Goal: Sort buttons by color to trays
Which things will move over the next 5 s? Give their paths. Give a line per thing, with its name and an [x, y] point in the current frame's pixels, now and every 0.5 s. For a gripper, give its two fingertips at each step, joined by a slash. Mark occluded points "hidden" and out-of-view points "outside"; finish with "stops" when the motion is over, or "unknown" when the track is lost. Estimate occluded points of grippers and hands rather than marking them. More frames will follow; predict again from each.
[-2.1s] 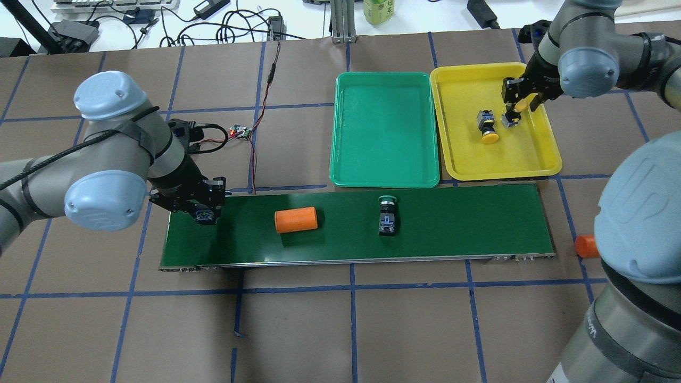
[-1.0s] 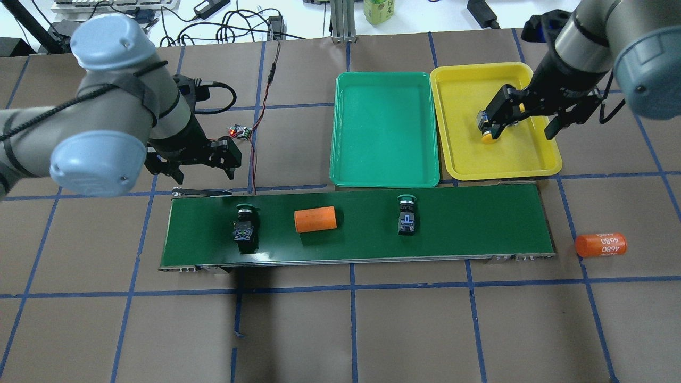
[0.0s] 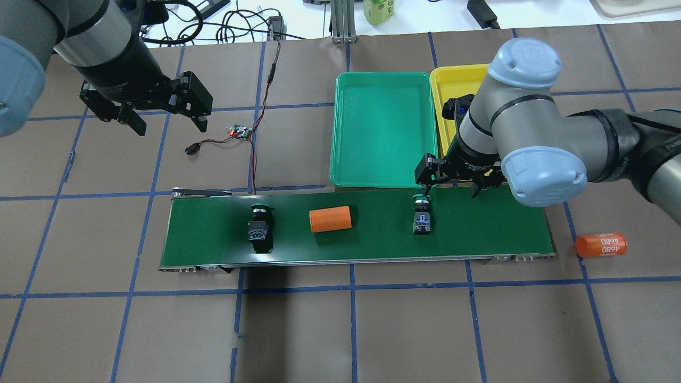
green push button: [422, 214] [429, 214] [439, 214] [443, 196] [432, 142] [422, 127] [413, 126] [406, 126] stops
green push button: [260, 224] [266, 224] [275, 223] [283, 221] [292, 221] [301, 221] [311, 221] [320, 220] [330, 220] [339, 219] [349, 219]
plain orange cylinder: [330, 219] [337, 219] [347, 218] [355, 218] [364, 217] [373, 217] [383, 216] [392, 216] [402, 216] [412, 215] [423, 215]
robot's left gripper: [146, 133]/[202, 129] [126, 141]/[184, 135] stops
robot's right gripper: [427, 191]/[471, 193] [420, 201]/[462, 205] [428, 204]/[455, 207] [436, 190]/[451, 192] [427, 129]/[441, 131] [417, 115]/[430, 117] [417, 98]/[456, 103] [455, 97]/[505, 104] [472, 144]/[525, 147] [487, 146]/[540, 150] [464, 148]/[518, 152]

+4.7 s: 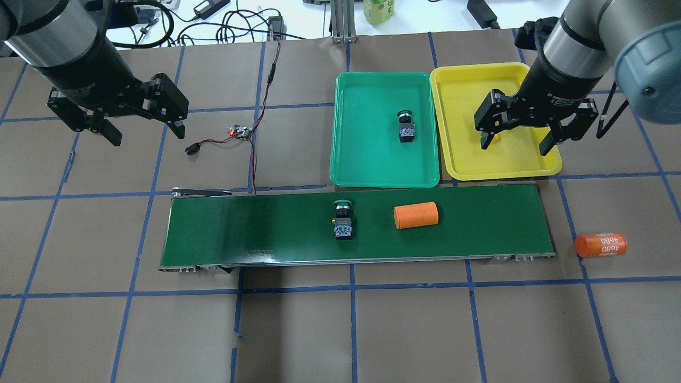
green push button: [343, 219] [353, 219] [363, 218] [372, 218] [379, 218] [390, 218] [401, 217] [408, 217] [409, 201] [405, 157] [393, 125]
plain orange cylinder: [416, 215] [426, 215] [435, 214] [446, 214] [453, 214] [464, 213] [476, 212] [484, 212] [491, 211] [501, 210] [509, 210]
robot's right gripper: [484, 146]/[538, 151] [459, 148]/[512, 150] [455, 153]/[508, 156] [436, 167]/[487, 169] [407, 176]/[456, 176] [385, 191]/[430, 190] [384, 216]/[426, 216] [393, 224]/[424, 224] [399, 211]/[418, 211] [397, 158]/[416, 157] [385, 127]/[403, 127]

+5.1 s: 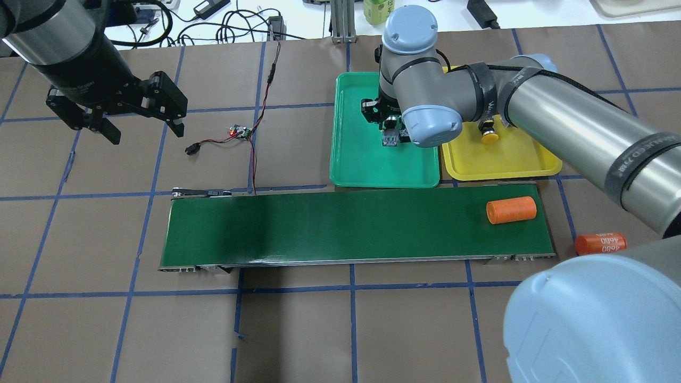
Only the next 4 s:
plain orange cylinder: [511, 210] [519, 210] [527, 210] [533, 209] [545, 208] [575, 198] [584, 201] [591, 206] [596, 210]
robot's right gripper: [383, 126]/[402, 126] [379, 120]/[419, 120] [415, 136]/[470, 136] [435, 157]/[491, 158] [453, 146]/[507, 155] [463, 150]/[519, 157] [474, 153]/[530, 157] [479, 152]/[536, 155] [481, 154]/[538, 157]

